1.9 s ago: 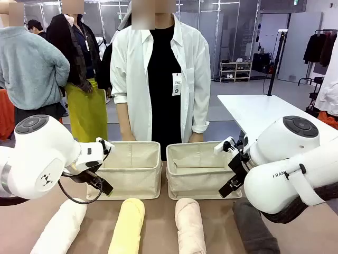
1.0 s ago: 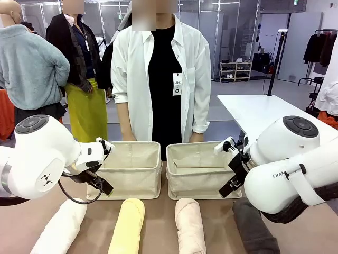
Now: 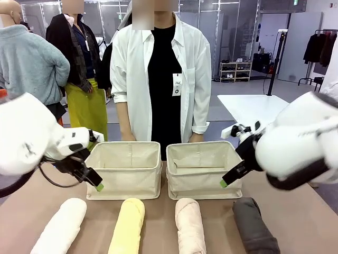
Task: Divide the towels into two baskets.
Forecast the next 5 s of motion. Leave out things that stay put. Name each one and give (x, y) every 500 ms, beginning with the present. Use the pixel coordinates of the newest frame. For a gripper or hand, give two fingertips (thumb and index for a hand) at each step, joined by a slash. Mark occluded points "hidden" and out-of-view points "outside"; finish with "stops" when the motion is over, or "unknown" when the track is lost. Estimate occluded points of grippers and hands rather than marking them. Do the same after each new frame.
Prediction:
hand on the left: (135, 149)/(132, 156) (135, 149)/(132, 156) (135, 149)/(131, 156) (140, 146)/(136, 153) (145, 144)/(140, 150) (149, 141)/(145, 148) (138, 135)/(133, 145) (129, 131)/(123, 142) (127, 131)/(121, 142) (124, 133)/(119, 146) (121, 135)/(116, 149)
hand on the right: (190, 147)/(193, 154) (190, 147)/(193, 154) (189, 148)/(192, 155) (194, 148)/(197, 155) (199, 149)/(202, 155) (204, 149)/(206, 156) (206, 149)/(209, 155) (209, 149)/(211, 155) (206, 150)/(209, 156) (199, 150)/(202, 156) (193, 149)/(196, 156)
robot's left gripper: (101, 189)/(85, 180) (64, 175)/(64, 178) (5, 170)/(15, 184) outside stops
robot's right gripper: (239, 174)/(223, 184) (268, 170)/(261, 166) (312, 179)/(311, 162) outside stops

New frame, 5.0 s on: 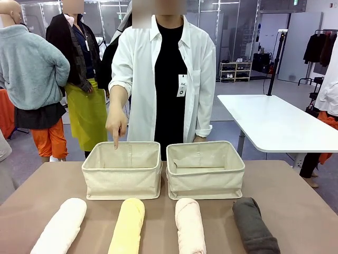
white rolled towel: (59, 231) (59, 231) (59, 231) (59, 231) (59, 231) (60, 231) (63, 231) (63, 227) (56, 212) (34, 193) (48, 177)
robot's left gripper: outside (10, 159)/(11, 170) (40, 184)/(31, 189) (54, 218)/(36, 220) (62, 218)/(42, 220) (66, 224)/(46, 227) (73, 232)/(59, 234) (71, 232)/(65, 233) (66, 207)/(60, 208) (32, 194)/(30, 190) (36, 184)/(39, 177)

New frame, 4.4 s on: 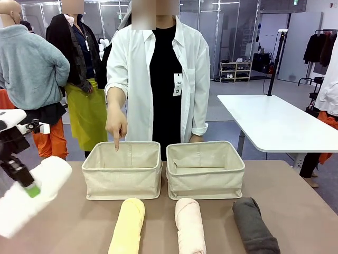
white rolled towel: (32, 196) (45, 180) (58, 164) (71, 148) (96, 148) (120, 148) (129, 149) (130, 169) stops
hand on the left: (123, 135)/(117, 151) (124, 135)/(118, 150) (125, 135)/(120, 150) (127, 135)/(121, 149) (127, 135)/(121, 149) (127, 135)/(121, 149) (130, 136)/(126, 149) (134, 139)/(130, 148) (135, 144)/(132, 151) (135, 147)/(131, 154) (134, 148)/(130, 155)
robot's left gripper: (37, 195)/(33, 192) (34, 186)/(38, 179) (35, 187)/(39, 180) (73, 151)/(76, 144) (108, 144)/(111, 138) (122, 149)/(125, 144) (130, 153)/(135, 139) (127, 155)/(133, 140) (123, 155)/(128, 138) (127, 154)/(133, 139) (124, 148)/(127, 134)

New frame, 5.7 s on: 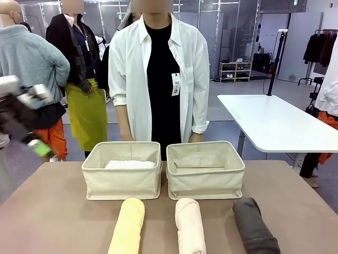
hand on the left: (134, 149)/(130, 156) (134, 149)/(131, 155) (139, 148)/(135, 155) (149, 146)/(144, 153) (152, 145)/(148, 153) (148, 146)/(144, 153) (140, 148)/(136, 154) (131, 148)/(127, 155) stops
hand on the right: (189, 148)/(192, 154) (190, 148)/(193, 154) (192, 145)/(195, 151) (191, 128)/(191, 135) (200, 134)/(205, 145) (199, 137)/(206, 149) (195, 139)/(201, 151) (190, 140)/(198, 152) stops
robot's left gripper: (47, 154)/(56, 156) outside outside outside stops
robot's right gripper: outside outside outside outside outside outside (306, 183)/(291, 168) (277, 200)/(256, 192) (270, 206)/(248, 200) (257, 220)/(234, 216) (242, 225)/(238, 225)

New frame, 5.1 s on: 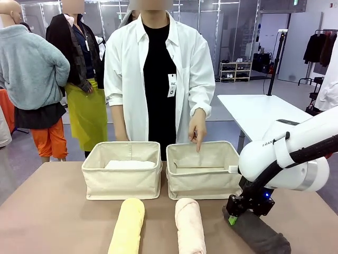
dark gray rolled towel: (256, 232) (260, 228) (263, 201) (255, 180) (242, 170) (230, 158) (215, 143) (207, 144) (202, 155) (196, 169) (194, 172)
hand on the right: (190, 140)/(198, 152) (190, 139)/(198, 152) (190, 139)/(198, 152) (191, 139)/(199, 151) (191, 139)/(199, 151) (191, 139)/(199, 151) (191, 138)/(199, 150) (190, 139)/(195, 149) (189, 142)/(193, 150) (189, 146)/(193, 153) (189, 148)/(192, 154)
robot's right gripper: (244, 225)/(237, 225) (247, 222)/(236, 222) (253, 197)/(245, 202) (229, 175)/(228, 184) (229, 177)/(228, 186) (222, 169)/(221, 178) (204, 143)/(203, 148) (196, 146)/(195, 151) (198, 145)/(196, 154) (198, 144)/(196, 154) (201, 144)/(198, 154)

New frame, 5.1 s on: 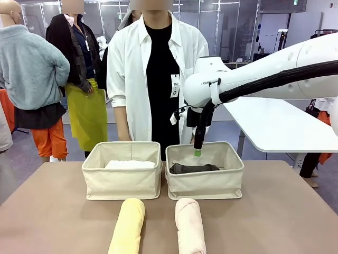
hand on the left: (132, 149)/(128, 156) (131, 150)/(128, 156) (130, 150)/(127, 157) (130, 150)/(127, 157) (130, 150)/(127, 157) (132, 150)/(128, 157) (141, 148)/(137, 155) (150, 147)/(145, 154) (151, 147)/(147, 154) (147, 147)/(143, 154) (144, 147)/(140, 154)
hand on the right: (189, 148)/(192, 155) (189, 149)/(192, 156) (188, 150)/(191, 156) (188, 150)/(191, 157) (188, 151)/(191, 157) (190, 151)/(193, 157) (194, 143)/(199, 151) (199, 135)/(206, 144) (201, 132)/(208, 143) (200, 134)/(207, 146) (199, 135)/(206, 148)
robot's right gripper: (201, 144)/(197, 154) (200, 143)/(197, 154) (200, 143)/(197, 153) (223, 134)/(217, 138) (268, 155)/(262, 149) (324, 171)/(326, 155) (337, 188)/outside (337, 183)/outside stops

